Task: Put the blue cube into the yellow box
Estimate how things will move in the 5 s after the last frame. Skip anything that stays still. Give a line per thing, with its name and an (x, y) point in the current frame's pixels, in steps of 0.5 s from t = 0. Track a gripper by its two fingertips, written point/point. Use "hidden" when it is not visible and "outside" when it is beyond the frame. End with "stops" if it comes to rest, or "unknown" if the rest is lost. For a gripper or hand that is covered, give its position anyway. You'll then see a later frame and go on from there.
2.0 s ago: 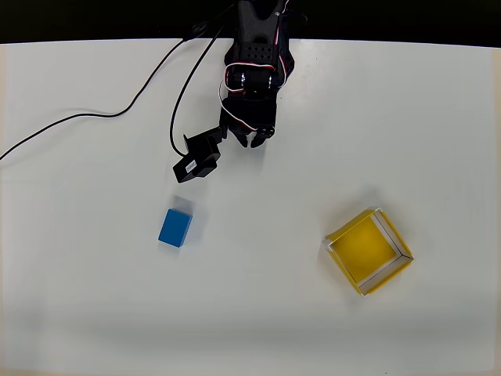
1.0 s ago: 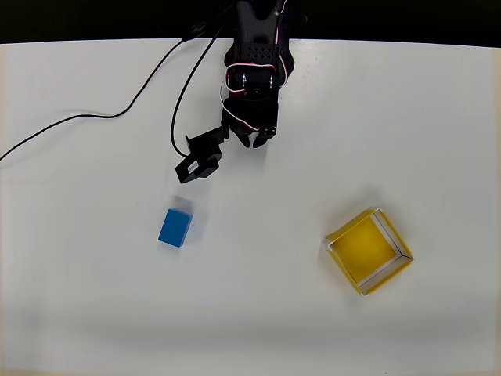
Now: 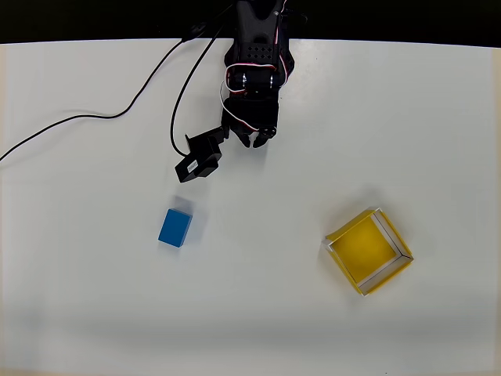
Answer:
blue cube: (175, 227) (175, 227) (175, 227) (175, 227) (174, 227) (169, 227) (164, 227) stops
gripper: (249, 145)/(249, 145) (236, 162)/(246, 164) (177, 201)/(216, 219) (148, 214)/(188, 239) (147, 220)/(185, 241) (146, 231)/(169, 242) (171, 245)/(186, 249) (162, 233)/(200, 244) (140, 223)/(178, 242) (147, 228)/(178, 247) (154, 228)/(174, 240)

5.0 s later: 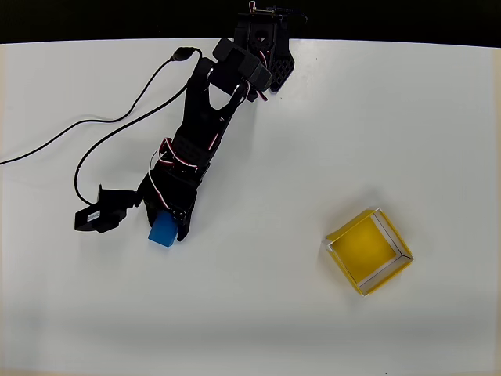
blue cube: (164, 228) (171, 236) (250, 284) (348, 271) (368, 252) (369, 256) (376, 252) stops
gripper: (154, 228)/(174, 240) (160, 235)/(179, 244) (234, 294)/(259, 294) (350, 285)/(373, 274) (357, 261)/(378, 253) (358, 267)/(378, 259) (356, 265)/(391, 256) (351, 281)/(374, 274) (266, 241)/(273, 241) (252, 200)/(256, 200) (244, 164)/(246, 164)

